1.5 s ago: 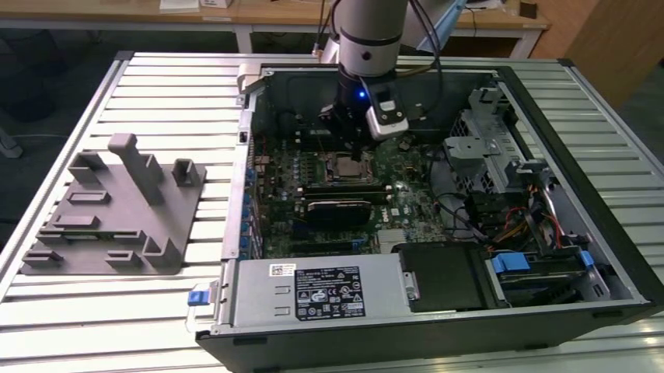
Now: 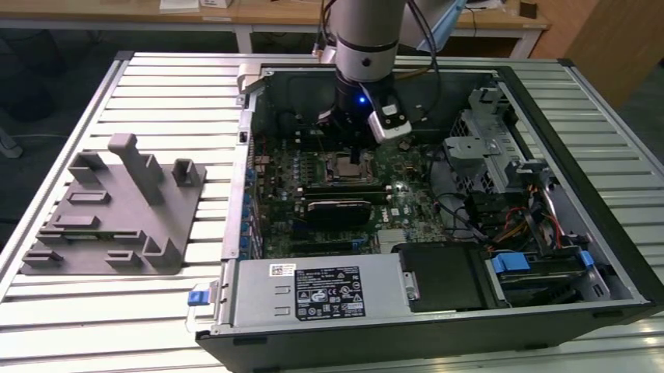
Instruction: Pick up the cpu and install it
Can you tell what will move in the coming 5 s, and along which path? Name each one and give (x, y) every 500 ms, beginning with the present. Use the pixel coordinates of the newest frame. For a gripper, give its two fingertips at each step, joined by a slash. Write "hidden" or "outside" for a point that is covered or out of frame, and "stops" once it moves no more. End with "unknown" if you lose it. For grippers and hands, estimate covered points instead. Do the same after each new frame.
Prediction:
gripper: (354, 161)/(354, 161) (354, 160)/(353, 160) (353, 160)/(353, 160) (346, 161)/(346, 161) (341, 162)/(341, 162) (341, 162)/(341, 162) (342, 163)/(342, 163) (341, 163)/(341, 163) (338, 165)/(338, 165) stops

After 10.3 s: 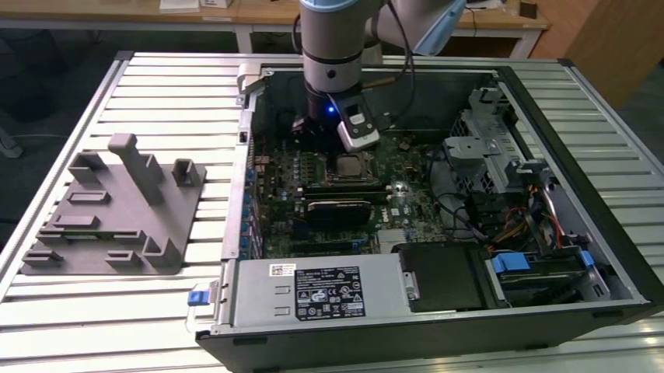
gripper: (331, 165)/(331, 165) (331, 163)/(331, 163) (332, 161)/(331, 161) (334, 161)/(334, 161) (342, 161)/(342, 161) (350, 161)/(350, 161) (351, 158)/(351, 158) stops

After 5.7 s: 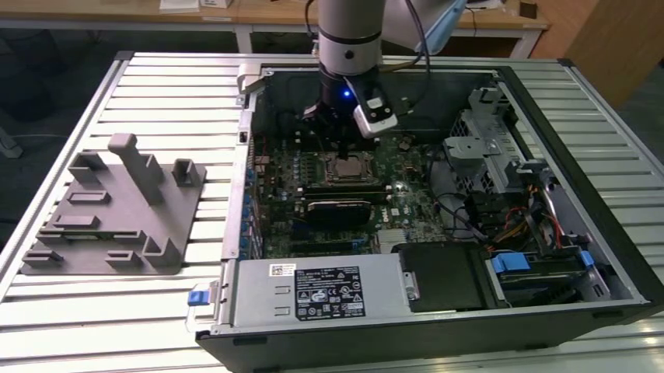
gripper: (342, 156)/(342, 156) (332, 156)/(332, 156) (323, 156)/(323, 156) (317, 156)/(317, 156) (315, 154)/(315, 154) (315, 152)/(315, 152) (315, 149)/(315, 149) (315, 147)/(315, 147) (315, 145)/(315, 145) stops

